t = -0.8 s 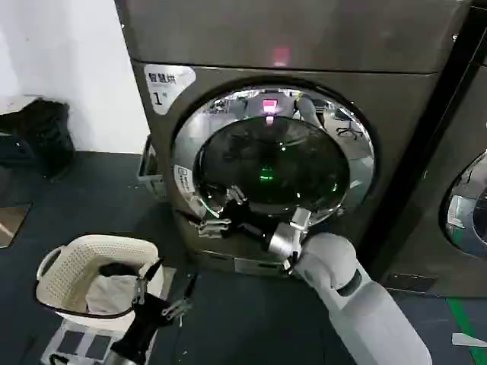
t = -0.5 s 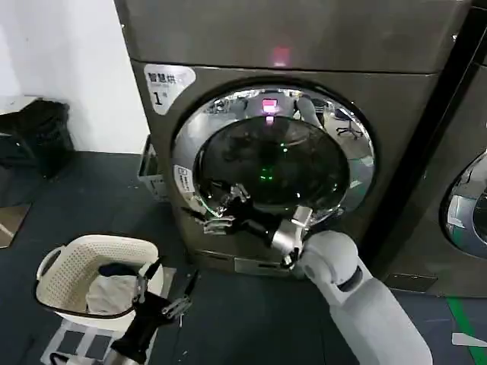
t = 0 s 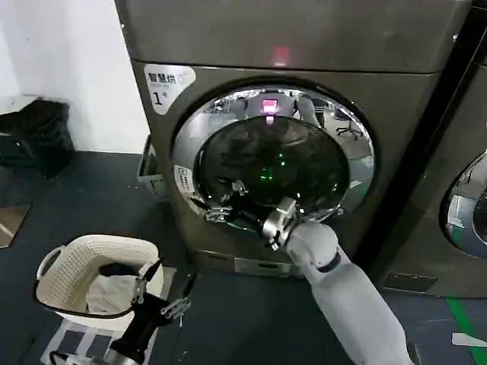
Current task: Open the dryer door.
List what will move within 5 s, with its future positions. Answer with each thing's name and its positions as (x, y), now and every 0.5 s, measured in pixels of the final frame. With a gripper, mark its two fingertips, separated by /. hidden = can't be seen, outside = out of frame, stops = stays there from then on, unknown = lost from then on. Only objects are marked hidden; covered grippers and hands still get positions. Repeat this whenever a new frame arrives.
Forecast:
round chrome-rimmed dryer door: (273, 160) (273, 160) (273, 161) (271, 168) (269, 180) (267, 193) (279, 217) (291, 230) (327, 245) (363, 260) (390, 249)
left gripper: (164, 256)/(196, 271) (160, 256)/(192, 270) (148, 251)/(179, 266) (122, 241)/(153, 254) (106, 234)/(139, 243) (112, 226)/(142, 237) (149, 213)/(174, 227) (205, 216)/(231, 242) (253, 225)/(277, 256) (300, 235)/(323, 270) (321, 224)/(344, 259)
right gripper: (189, 198)/(215, 179) (181, 202)/(206, 182) (176, 209)/(199, 188) (174, 229)/(195, 201) (180, 263)/(196, 228) (198, 304)/(204, 262) (243, 331)/(238, 281) (343, 306)/(356, 270) outside outside outside

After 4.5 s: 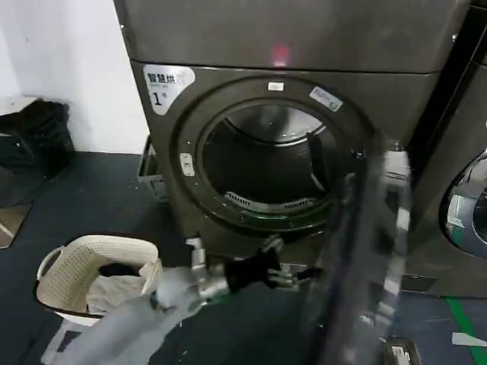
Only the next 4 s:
round chrome-rimmed dryer door: (363, 260) (390, 249) (416, 237) (443, 226) (443, 231) (443, 237) stops
left gripper: (300, 235)/(323, 270) (321, 224)/(344, 259) (342, 213)/(364, 247) (364, 202)/(385, 236) (292, 208)/(311, 239) (221, 214)/(236, 243) (169, 222)/(176, 250) (121, 229)/(119, 259) (82, 236)/(74, 266)

